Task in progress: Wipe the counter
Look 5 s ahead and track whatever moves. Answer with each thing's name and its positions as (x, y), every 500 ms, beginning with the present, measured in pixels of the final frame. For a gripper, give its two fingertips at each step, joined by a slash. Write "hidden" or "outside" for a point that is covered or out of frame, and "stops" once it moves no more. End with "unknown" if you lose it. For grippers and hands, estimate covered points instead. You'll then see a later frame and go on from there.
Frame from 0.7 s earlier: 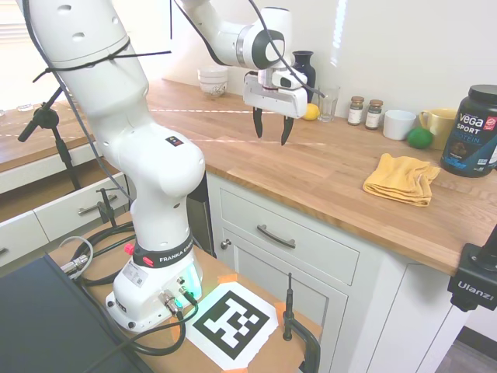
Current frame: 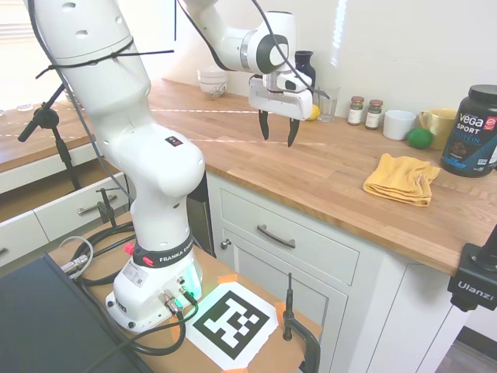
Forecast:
yellow cloth: (401, 179) (401, 179) (401, 179) (401, 179) (401, 179) (401, 179) (401, 180) (401, 179) (401, 179) (399, 177) (365, 165)
gripper: (292, 142)/(271, 135) (328, 146)/(305, 138) (365, 155)/(339, 147) (413, 162)/(382, 153) (422, 174)/(391, 165) (415, 182)/(385, 172) (414, 183)/(384, 173) (407, 182)/(391, 176) (401, 180)/(393, 177) (398, 178)/(394, 177) (361, 164)/(358, 162)

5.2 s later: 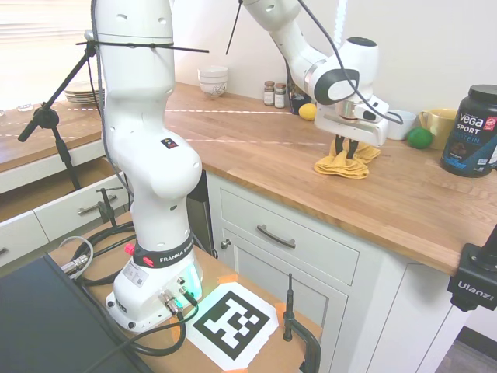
yellow cloth: (346, 159) (295, 144) (276, 139) (257, 134) (243, 131) (267, 136) (308, 150) (352, 167) (389, 181) (406, 186) (406, 186)
gripper: (343, 158)/(340, 157) (297, 142)/(294, 141) (261, 132)/(258, 131) (244, 129)/(242, 128) (244, 129)/(241, 128) (268, 133)/(266, 132) (305, 146)/(302, 145) (354, 170)/(350, 169) (396, 184)/(392, 183) (405, 187)/(401, 185) (408, 188)/(401, 185)

